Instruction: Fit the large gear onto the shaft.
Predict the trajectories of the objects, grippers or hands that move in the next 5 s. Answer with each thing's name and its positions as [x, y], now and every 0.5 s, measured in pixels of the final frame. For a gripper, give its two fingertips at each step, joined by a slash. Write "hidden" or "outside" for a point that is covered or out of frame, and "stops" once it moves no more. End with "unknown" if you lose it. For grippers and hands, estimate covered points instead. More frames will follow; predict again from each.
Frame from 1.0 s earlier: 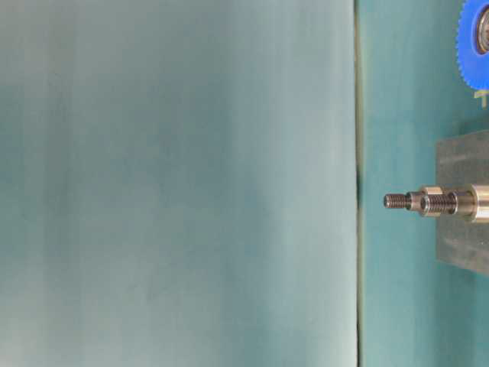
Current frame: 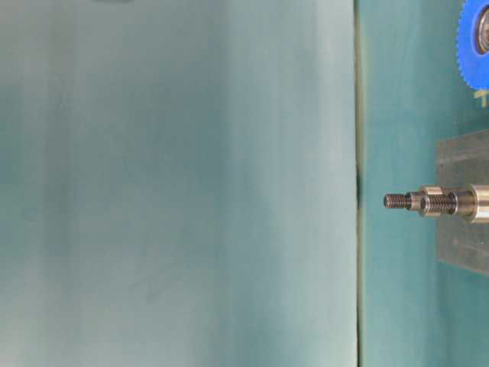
large blue gear: [484, 37] [484, 37] [484, 37] [484, 37] [476, 41] [433, 63] [369, 150] [372, 195] [383, 199] [387, 201] [405, 201]
robot's left gripper: outside outside outside outside [366, 355]/[367, 356] [379, 349]/[380, 351] [389, 355]/[390, 356] outside stops
robot's right gripper: outside [430, 0]/[399, 15] [465, 40]/[421, 51] outside/[444, 49] outside/[469, 43] [429, 65]/[409, 68] [342, 168]/[332, 161] [364, 202]/[353, 193] [371, 207]/[360, 198] [375, 207]/[362, 198] [374, 211]/[357, 198]

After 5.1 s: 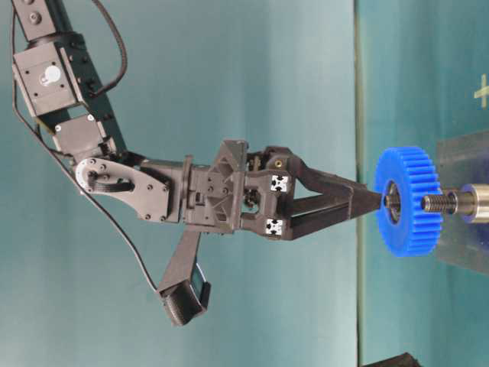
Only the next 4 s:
robot's left gripper: outside outside outside [419, 365]/outside outside outside outside outside outside
robot's right gripper: [375, 210]/[358, 198] [399, 187]/[379, 179] [390, 195]/[370, 187] [402, 211]/[380, 201] [342, 152]/[328, 149] [313, 96]/[305, 99] [303, 103]/[296, 105] [325, 98]/[314, 105] [327, 87]/[316, 96]

